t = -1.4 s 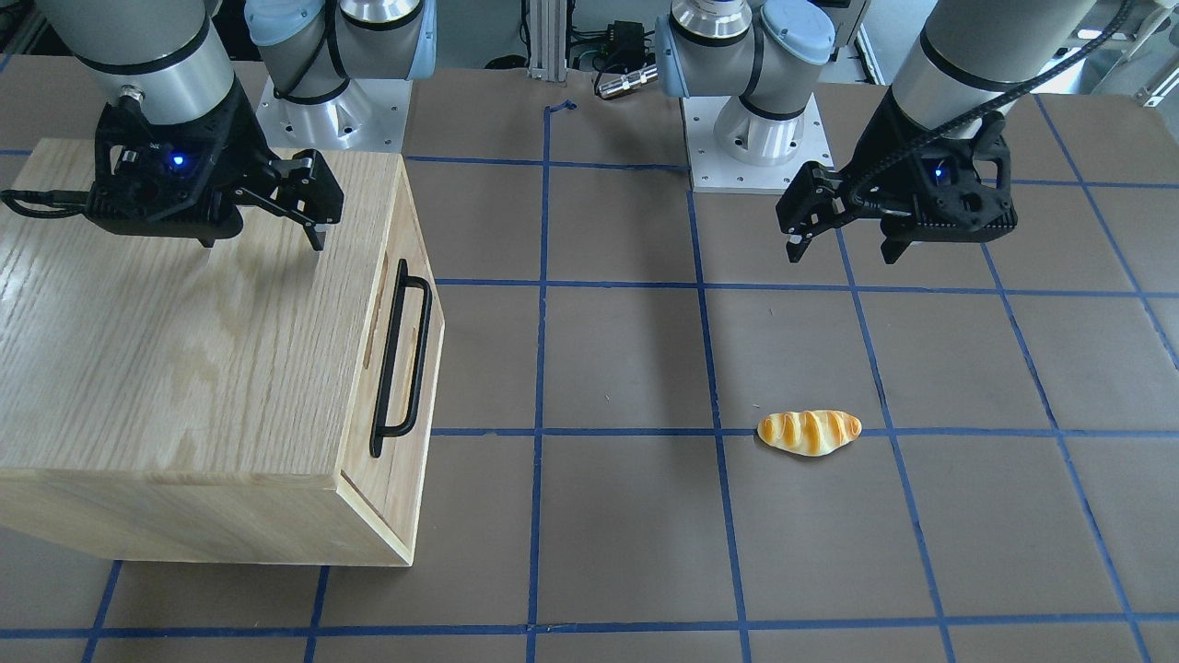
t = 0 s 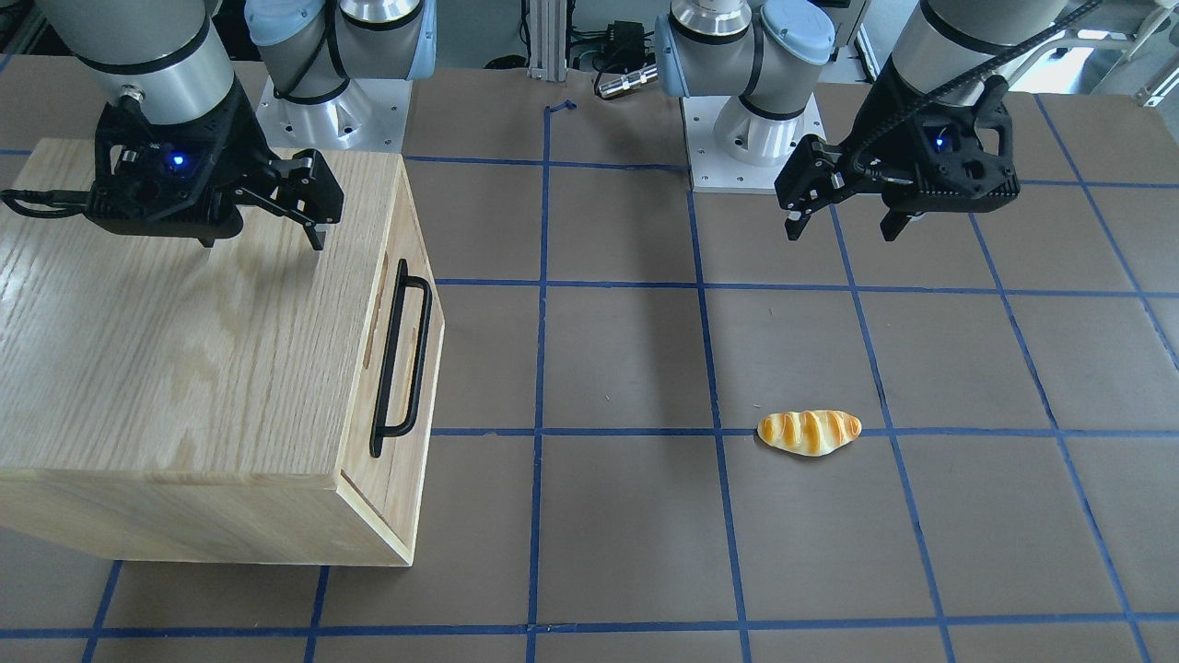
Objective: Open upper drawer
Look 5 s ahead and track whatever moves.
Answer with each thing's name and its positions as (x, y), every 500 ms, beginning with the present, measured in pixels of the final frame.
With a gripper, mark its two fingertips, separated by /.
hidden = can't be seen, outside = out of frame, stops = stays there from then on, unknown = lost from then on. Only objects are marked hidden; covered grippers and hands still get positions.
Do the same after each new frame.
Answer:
robot's left gripper: (883, 236)/(795, 237) (913, 233)/(828, 238) (914, 240)/(829, 245) (870, 275)/(783, 276) (772, 309)/(684, 309) (666, 339)/(577, 332) (584, 357)/(495, 346) (530, 359)/(442, 344) (501, 360)/(414, 344) (496, 360)/(410, 343) (493, 367)/(409, 351)

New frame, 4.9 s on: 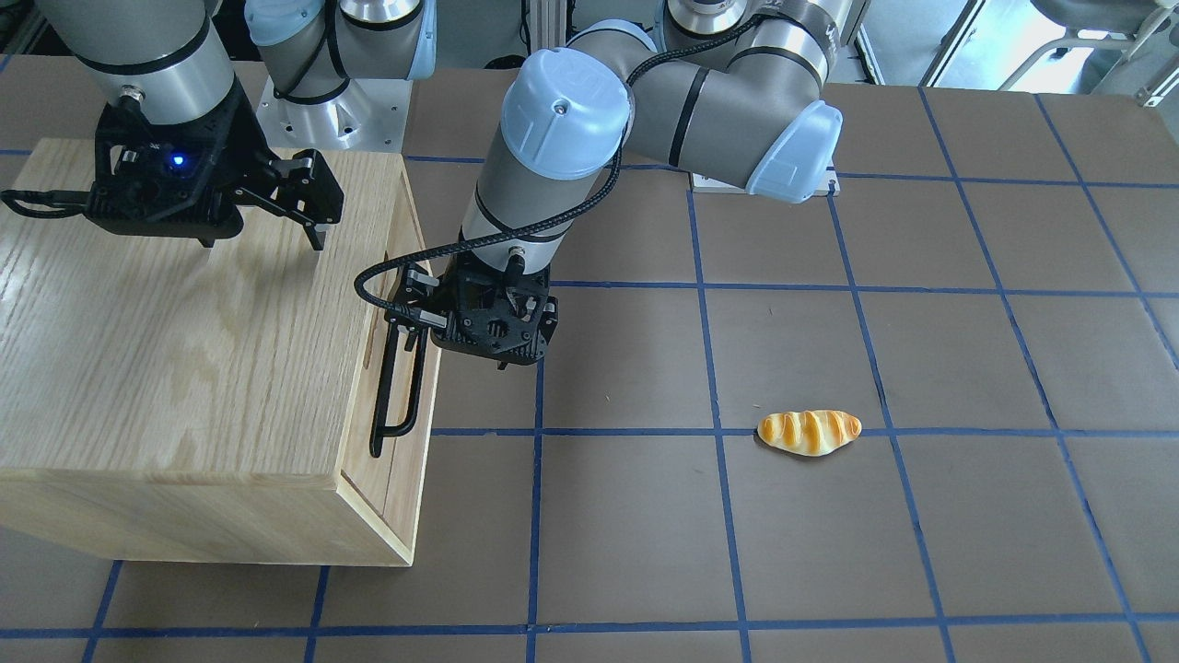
wooden upper drawer with black handle: (263, 348) (263, 348) (263, 348) (263, 348) (269, 349) (275, 350) (280, 350) (292, 350) (304, 351) (317, 352) (330, 352)
robot's left gripper: (494, 366)/(410, 350) (489, 369)/(404, 353) (489, 372)/(406, 356) (494, 378)/(411, 363) (502, 381)/(418, 367) (509, 383)/(425, 369) (517, 380)/(432, 366) (525, 384)/(441, 370) (541, 387)/(457, 373) (553, 389)/(469, 375) (567, 389)/(483, 375)

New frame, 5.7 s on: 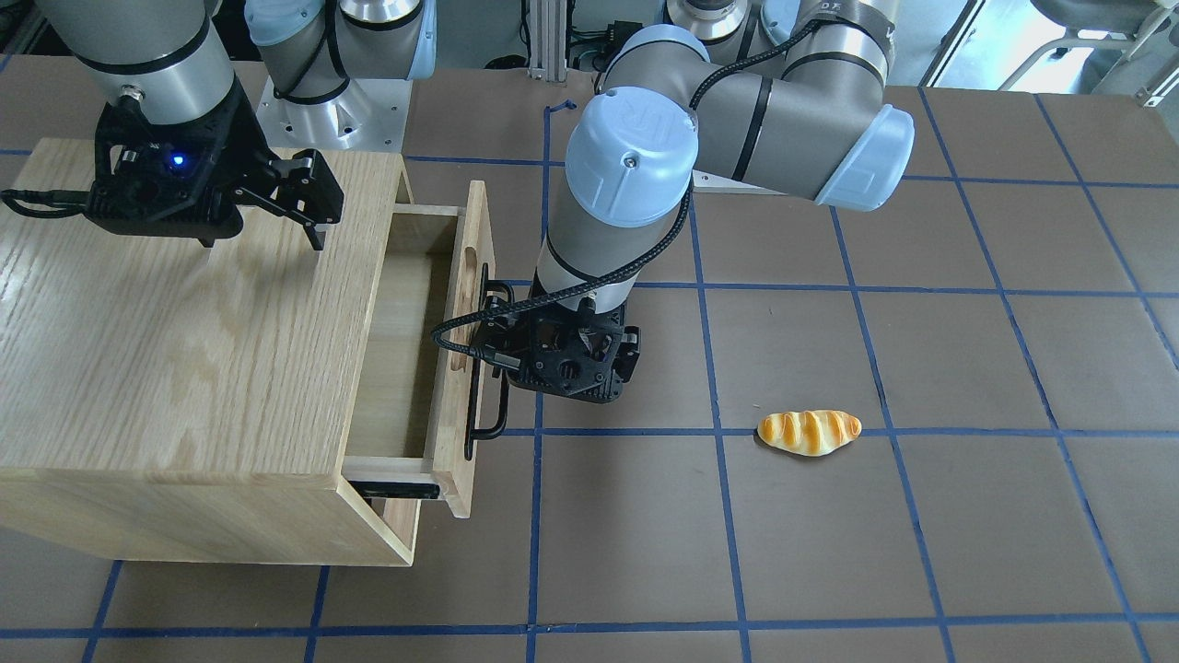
wooden upper drawer with black handle: (348, 354) (350, 353) (352, 352) (358, 353) (363, 354) (369, 355) (377, 355) (384, 355) (390, 355) stops
robot's left gripper: (583, 391)/(499, 376) (586, 389)/(503, 373) (585, 384)/(502, 367) (588, 376)/(504, 359) (590, 378)/(507, 361) (610, 388)/(526, 371) (614, 391)/(531, 373) (621, 392)/(538, 374) (628, 390)/(545, 371) (669, 355)/(581, 336) (787, 321)/(691, 310)

